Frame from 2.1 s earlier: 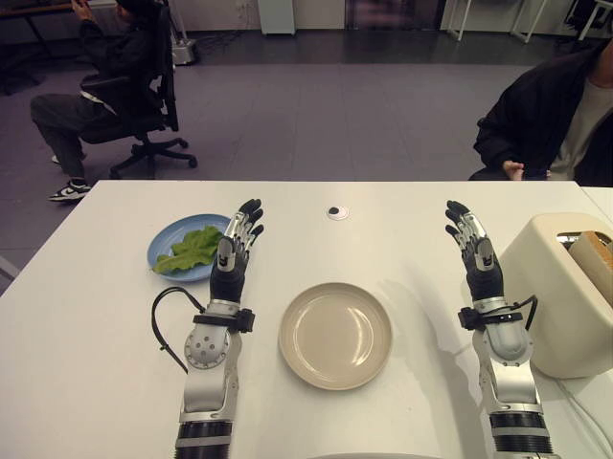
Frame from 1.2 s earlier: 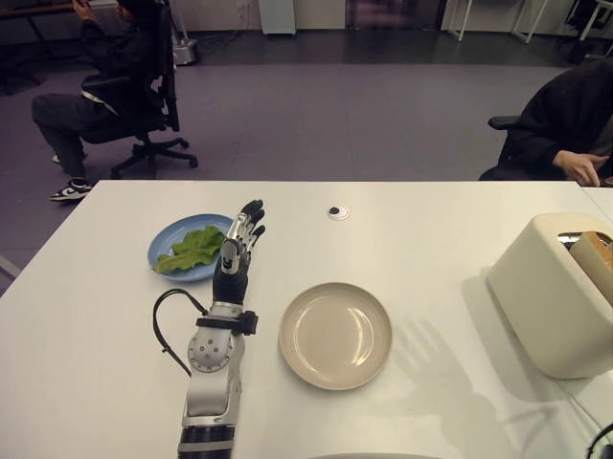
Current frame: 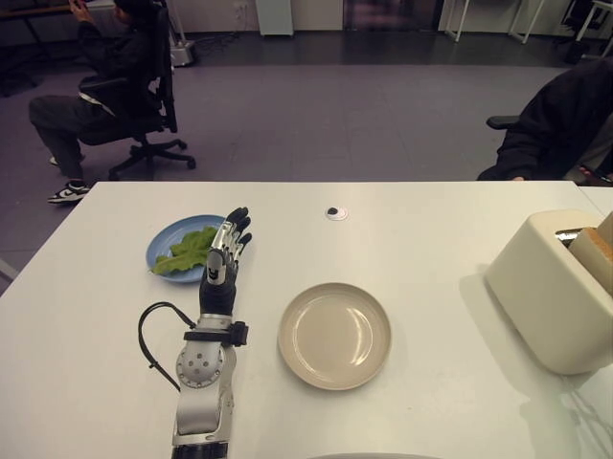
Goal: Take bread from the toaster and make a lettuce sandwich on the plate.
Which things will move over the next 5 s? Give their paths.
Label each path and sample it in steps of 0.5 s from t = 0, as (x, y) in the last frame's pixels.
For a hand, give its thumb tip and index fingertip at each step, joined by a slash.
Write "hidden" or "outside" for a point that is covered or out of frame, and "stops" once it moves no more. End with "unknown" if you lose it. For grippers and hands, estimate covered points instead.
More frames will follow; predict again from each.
white bread slice: (598, 264) (489, 291) (381, 317) (336, 330) stops
green lettuce leaf: (193, 250) (193, 250) (193, 250) (193, 250) (193, 250) (192, 249) (191, 248) (232, 265) (301, 293) (341, 313) (338, 320)
left robot hand: (216, 254)/(242, 209) (220, 251)/(247, 205) (223, 248)/(252, 201) (220, 243)/(243, 199) (212, 238)/(226, 198) (199, 246)/(209, 215) (185, 255)/(192, 231) (222, 273)/(229, 251) (293, 297)/(303, 272) (340, 329)/(348, 290) (348, 347)/(346, 284)
right robot hand: outside outside (354, 317)/(343, 292) (363, 288)/(348, 258) (378, 241)/(355, 203) (389, 246)/(363, 210) (400, 251)/(370, 216) (452, 236)/(431, 197) (532, 209)/(529, 161) (589, 208)/(596, 170) (606, 245)/(611, 233)

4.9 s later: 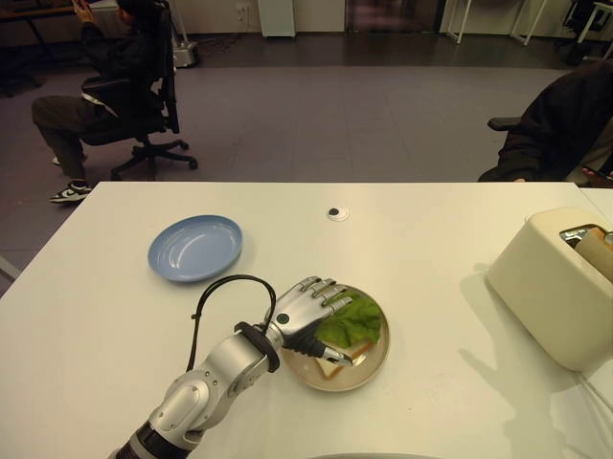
white bread slice: (335, 334) (335, 334) (335, 334) (335, 334) (329, 338) (324, 342) (324, 342) (324, 342) (324, 332) (328, 279) (325, 265)
white bread slice: (602, 254) (601, 253) (578, 183) (424, 250) (365, 287) (336, 311) (328, 312) (328, 312) (329, 302) (334, 255) (330, 241)
green lettuce leaf: (338, 320) (338, 320) (338, 320) (338, 320) (338, 328) (337, 336) (338, 336) (338, 336) (338, 326) (340, 275) (337, 261)
beige plate: (334, 337) (334, 337) (334, 337) (334, 337) (332, 339) (329, 340) (329, 340) (329, 340) (330, 330) (331, 275) (329, 261)
left robot hand: (351, 362)/(351, 299) (336, 285)/(329, 222) (309, 259)/(296, 205) (308, 254)/(294, 201) (310, 253)/(295, 201) (313, 253)/(296, 202) (309, 254)/(299, 203) (291, 296)/(307, 262) (293, 436)/(311, 430) (298, 334)/(306, 316) (312, 297)/(313, 246)
right robot hand: (606, 238)/(611, 229) (604, 271)/(611, 246) outside (418, 250)/(397, 214) (378, 269)/(368, 242) (336, 291)/(335, 271) (345, 303)/(313, 275) (404, 339)/(324, 308) (374, 434)/(358, 426) (347, 335)/(340, 317) (399, 256)/(390, 205)

